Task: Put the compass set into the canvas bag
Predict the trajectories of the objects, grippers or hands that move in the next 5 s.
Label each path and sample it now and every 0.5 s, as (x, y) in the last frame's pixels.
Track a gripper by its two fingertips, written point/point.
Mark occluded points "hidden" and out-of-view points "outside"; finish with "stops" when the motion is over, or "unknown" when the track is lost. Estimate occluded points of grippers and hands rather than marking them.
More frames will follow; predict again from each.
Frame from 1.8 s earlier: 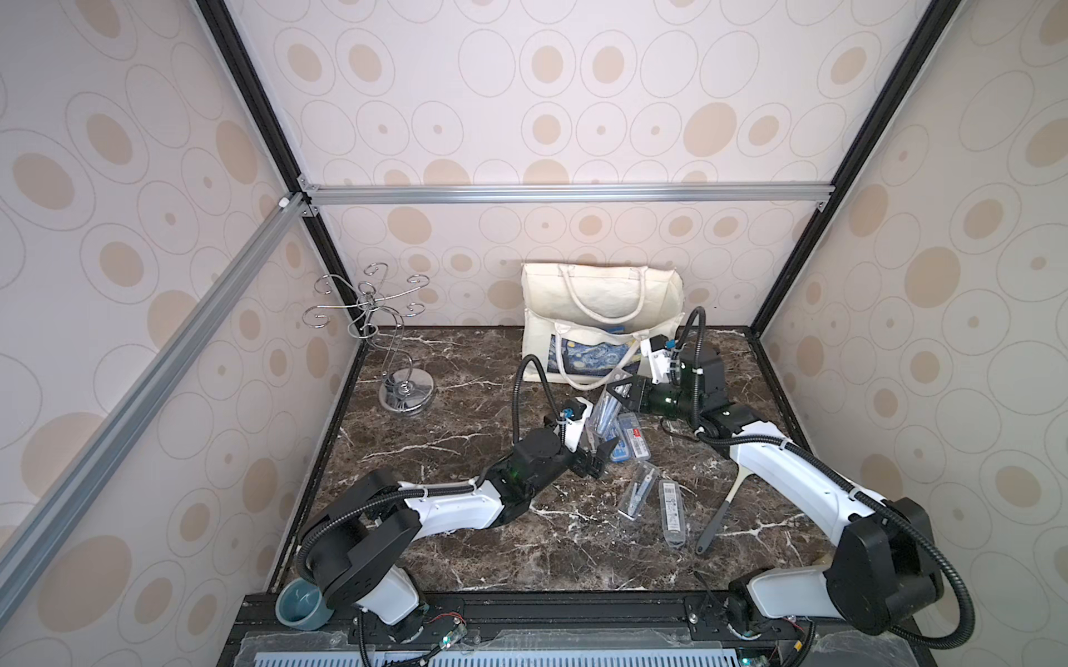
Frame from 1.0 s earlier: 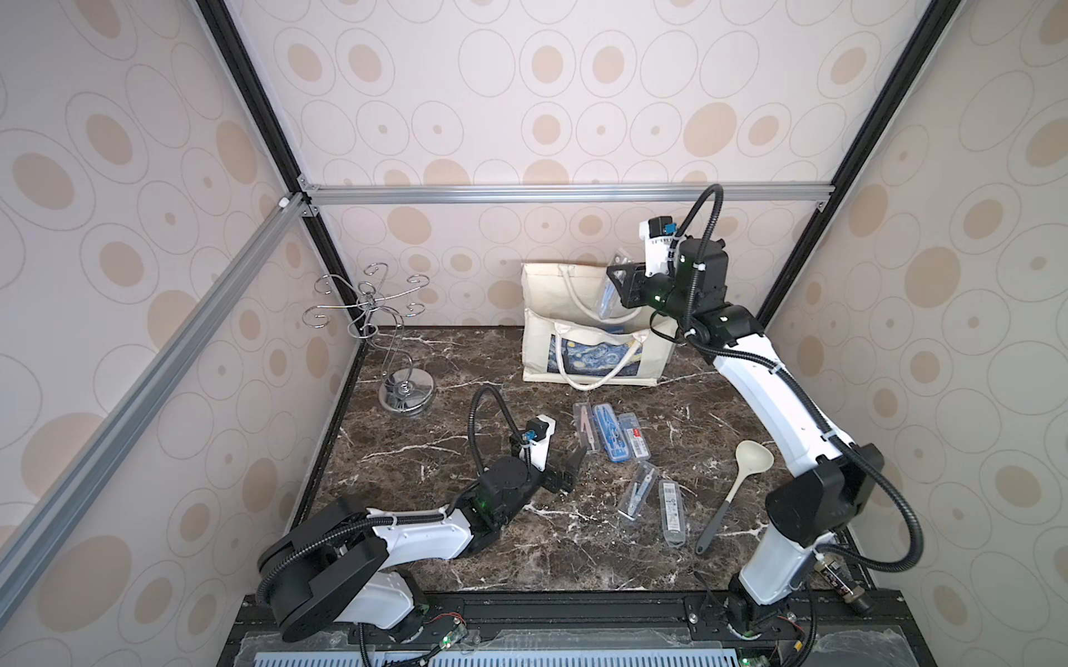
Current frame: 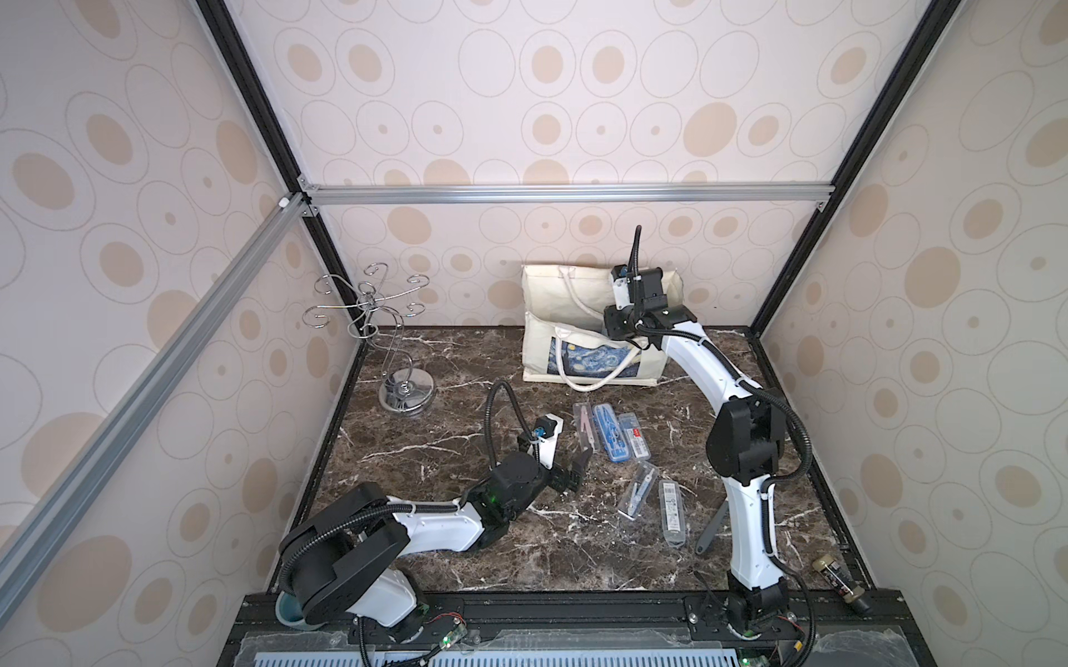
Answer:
clear compass case with white label: (673, 510) (673, 510) (673, 510) (673, 510) (673, 510) (673, 510) (673, 510) (669, 490) (650, 410) (621, 313) (609, 294)
robot's left gripper: (554, 433)/(591, 450) (556, 430)/(593, 444) (572, 430)/(609, 445) (576, 438)/(611, 455) (578, 443)/(612, 463) (583, 442)/(617, 463) (584, 442)/(617, 464) (584, 441)/(617, 463) (578, 439)/(611, 461) (567, 440)/(601, 462) (558, 437)/(594, 458)
robot's right gripper: (604, 317)/(615, 315) (605, 308)/(624, 303) (638, 322)/(663, 316) (669, 410)/(695, 410) (667, 475)/(692, 480) (658, 496)/(682, 503) (658, 508)/(682, 512) (659, 504)/(678, 506) (641, 410)/(660, 411) (608, 309)/(626, 307) (590, 293)/(605, 290)

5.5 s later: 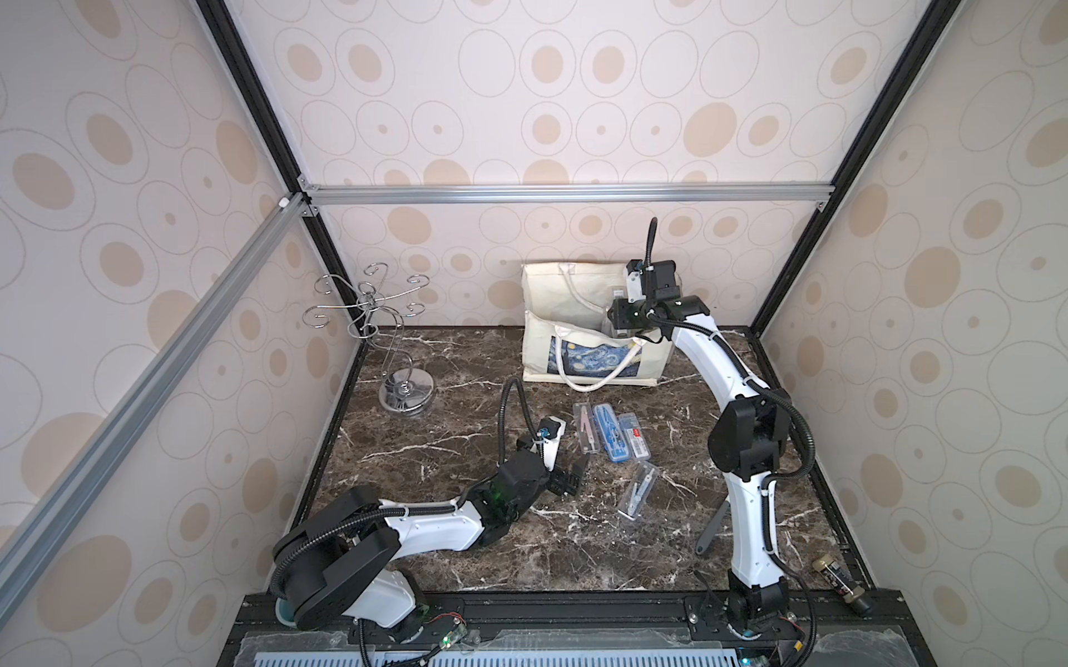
slim transparent compass case: (637, 490) (637, 490) (637, 490) (637, 490) (637, 490) hidden hidden hidden hidden (627, 460) (618, 436)
robot's left gripper: (551, 438)/(589, 455) (545, 438)/(584, 453) (548, 440)/(585, 457) (571, 445)/(607, 468) (600, 461)/(634, 490) (612, 484)/(641, 514) (623, 490)/(647, 513) (628, 494)/(644, 509) (612, 490)/(626, 504) (606, 465)/(622, 476) (602, 444)/(619, 453)
robot's right gripper: (608, 314)/(624, 313) (604, 303)/(622, 303) (601, 299)/(619, 299) (620, 292)/(641, 291) (661, 341)/(686, 344) (693, 371)/(720, 379) (716, 379)/(743, 389) (721, 380)/(749, 391) (714, 380)/(741, 391) (674, 390)/(694, 397) (629, 412)/(645, 414)

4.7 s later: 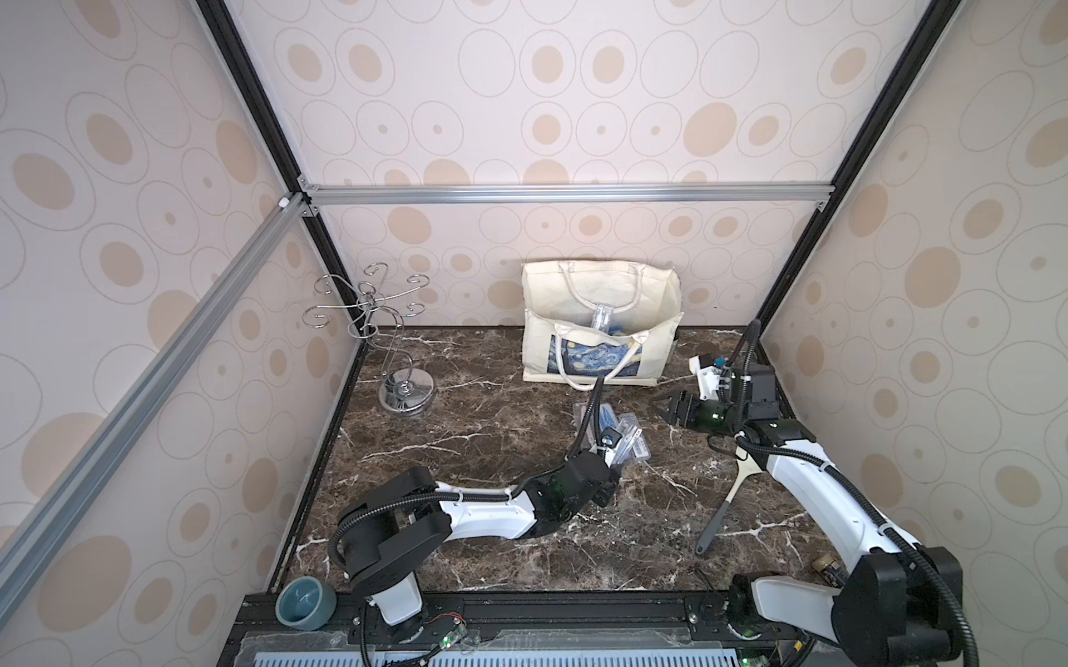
slim transparent compass case: (622, 445) (616, 430) (614, 429) (613, 429) (612, 422) (616, 367) (627, 308) (618, 322) hidden hidden hidden
robot's left gripper: (603, 455)/(620, 465) (602, 442)/(620, 451) (604, 441)/(621, 450) (604, 440)/(622, 449) (583, 438)/(621, 457) (567, 433)/(606, 452) (555, 437)/(594, 454) stops
robot's right gripper: (651, 401)/(668, 406) (621, 415)/(636, 416) (610, 418)/(616, 419) (610, 416)/(614, 417) (609, 402)/(612, 403) (610, 326)/(614, 327) (618, 269)/(624, 269) (617, 311)/(623, 310) (613, 313)/(627, 311) (620, 297)/(639, 294) (628, 339)/(646, 336)

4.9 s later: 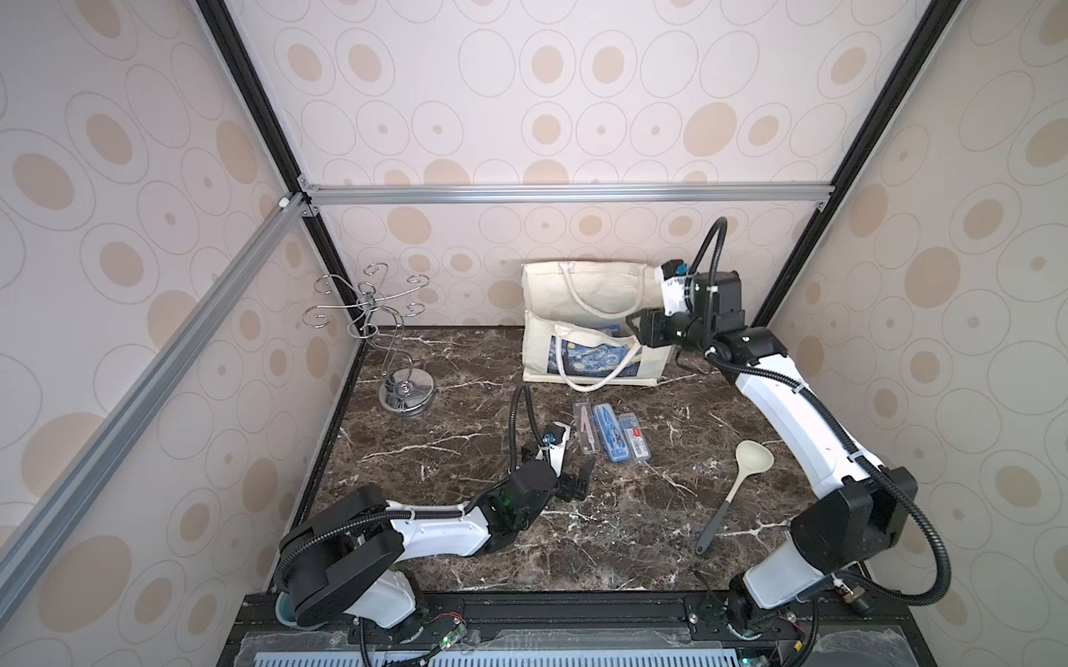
compass case with red label: (634, 437) (634, 437) (634, 437) (634, 437) (634, 437) (634, 436) (633, 435) (620, 418) (607, 415) (595, 417) (591, 415)
robot's left gripper: (554, 443)/(593, 457) (556, 441)/(594, 453) (556, 435)/(593, 444) (546, 440)/(581, 445) (548, 438)/(582, 443) (549, 437)/(582, 442) (548, 437)/(582, 441) (560, 426)/(590, 428) (579, 418)/(601, 419) (589, 415)/(600, 413) (593, 413)/(597, 412)
robot's right gripper: (627, 318)/(645, 315) (640, 376)/(658, 371) (638, 430)/(656, 428) (631, 449)/(648, 447) (631, 443)/(647, 441) (628, 443)/(643, 442) (627, 443)/(641, 441) (620, 424)/(633, 421) (609, 431)/(621, 426) (599, 435)/(610, 428) (592, 435)/(604, 427)

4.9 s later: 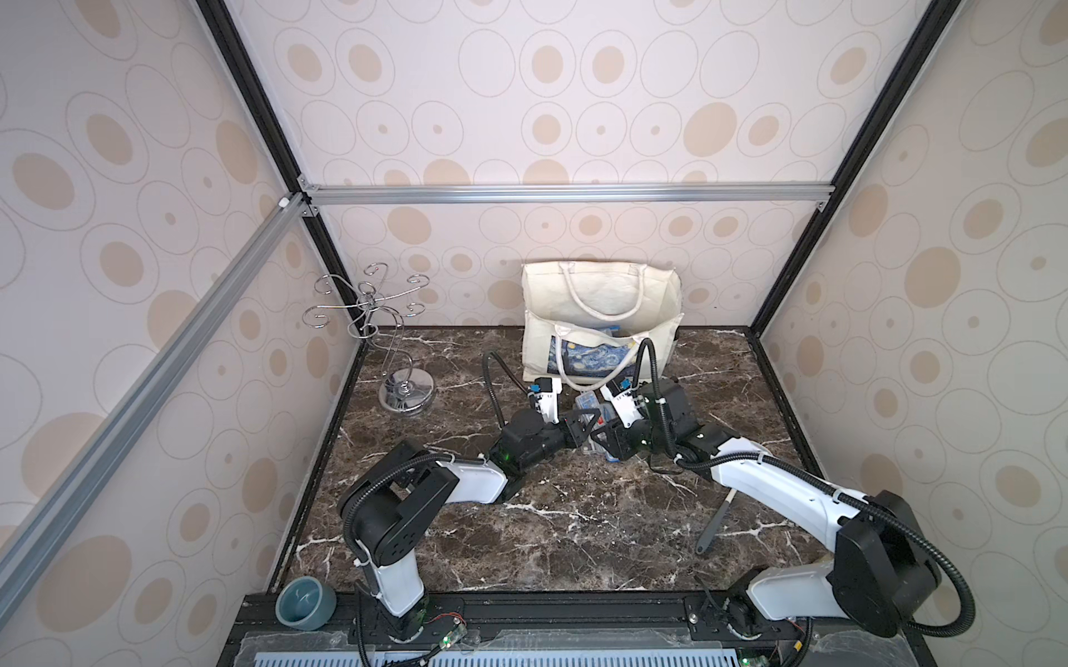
compass case with red label: (591, 415) (591, 415) (595, 369) (598, 323) (597, 319) (594, 325) (591, 332) stops
robot's left gripper: (593, 413)/(597, 412) (594, 413)/(597, 412) (598, 395)/(603, 395) (607, 323)/(613, 323) (586, 288)/(591, 288) (573, 311)/(579, 312) (569, 311)/(581, 312) (572, 304)/(593, 308) (567, 269)/(606, 276) (529, 344)/(568, 351) (503, 392)/(541, 392)
robot's right gripper: (593, 434)/(604, 427) (591, 435)/(606, 425) (635, 408)/(674, 398) (650, 411)/(690, 407) (648, 418)/(688, 415) (647, 419)/(686, 416) (646, 421)/(685, 417) (645, 425)/(683, 421) (632, 436)/(665, 430) (613, 447)/(641, 441) (600, 444)/(625, 437)

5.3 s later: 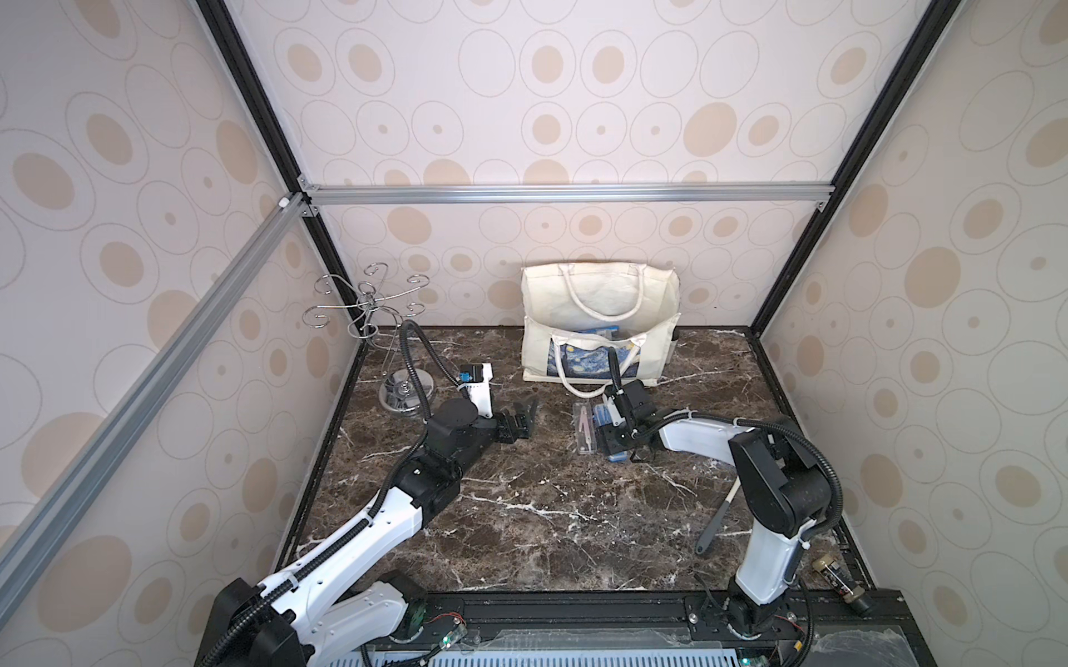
blue compass case: (611, 432) (612, 437) (602, 432) (596, 434) (580, 403) (568, 349) (580, 320) (602, 317) (604, 327) (596, 331) (594, 332)
robot's left gripper: (498, 397)/(536, 397) (497, 399)/(535, 399) (497, 400)/(535, 399) (497, 402)/(535, 401) (490, 404)/(528, 402) (475, 404)/(515, 400) (472, 412)/(512, 408) (480, 425)/(518, 419) (501, 444)/(537, 437) (527, 441)/(563, 436) (552, 434)/(590, 431)
robot's right gripper: (599, 441)/(623, 435) (604, 445)/(624, 439) (598, 437)/(617, 429) (594, 439)/(611, 432) (585, 415)/(600, 407) (577, 368)/(591, 357) (583, 316)/(597, 309) (599, 320)/(615, 317) (604, 316)/(623, 312) (604, 314)/(626, 308) (632, 302)/(661, 294)

